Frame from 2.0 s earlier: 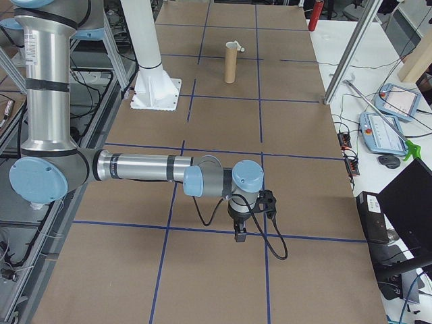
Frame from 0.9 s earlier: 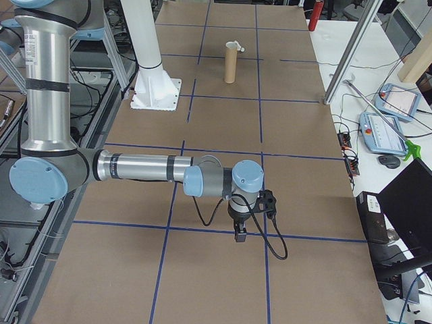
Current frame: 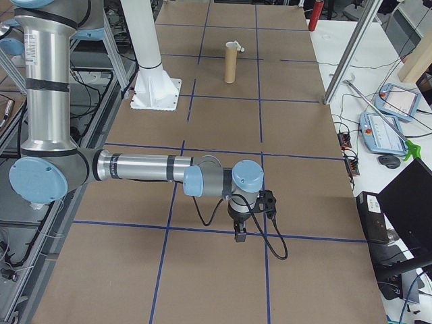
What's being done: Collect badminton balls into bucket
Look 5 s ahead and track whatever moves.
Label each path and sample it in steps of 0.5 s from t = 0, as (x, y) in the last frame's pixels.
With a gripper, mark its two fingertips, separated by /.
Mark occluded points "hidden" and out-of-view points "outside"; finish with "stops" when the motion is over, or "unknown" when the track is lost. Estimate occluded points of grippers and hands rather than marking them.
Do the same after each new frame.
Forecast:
white shuttlecock: (238, 46) (238, 46) (238, 46) (238, 46) (238, 46) (238, 46) (239, 40) (240, 34) (241, 28) (242, 22) (234, 28)
left gripper: outside outside outside (229, 37)/(238, 34) (232, 39)/(238, 37) (236, 42)/(239, 40) (237, 36)/(240, 35) (239, 30)/(241, 30) (240, 25)/(242, 24) (242, 20)/(244, 19) (234, 25)/(236, 25)

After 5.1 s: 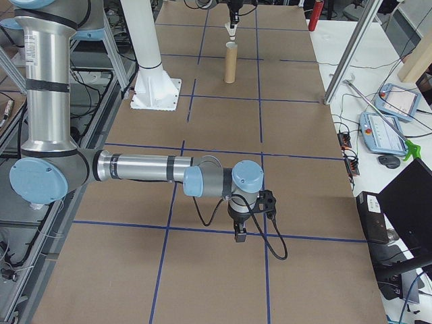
white shuttlecock: (231, 30) (230, 33) (231, 38) (231, 44) stops
left gripper: (232, 28)/(233, 27) (231, 31)/(232, 30) (231, 35)/(232, 33) (232, 39)/(233, 37) (234, 41)/(236, 38) outside outside outside outside outside outside

